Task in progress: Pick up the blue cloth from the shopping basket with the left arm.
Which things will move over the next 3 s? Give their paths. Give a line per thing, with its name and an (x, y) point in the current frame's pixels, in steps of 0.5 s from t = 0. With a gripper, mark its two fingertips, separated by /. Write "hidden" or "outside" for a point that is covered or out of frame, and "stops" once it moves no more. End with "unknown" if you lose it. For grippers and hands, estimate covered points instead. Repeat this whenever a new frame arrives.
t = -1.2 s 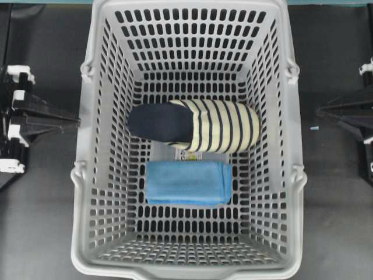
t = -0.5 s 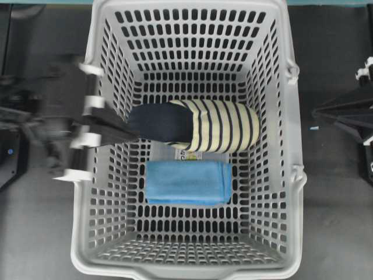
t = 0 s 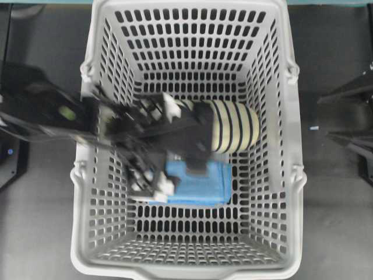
folded blue cloth: (188, 183) (188, 183) (189, 184) (191, 181) (186, 172) stops
robot's left gripper: (201, 141)/(196, 185) (209, 167)/(205, 207) (200, 181)/(199, 191) (211, 175)/(210, 185) (210, 160)/(209, 171) stops
robot's right gripper: (343, 136)/(334, 90) (344, 136)/(335, 89) (343, 137)/(333, 91) (342, 141)/(332, 95) stops

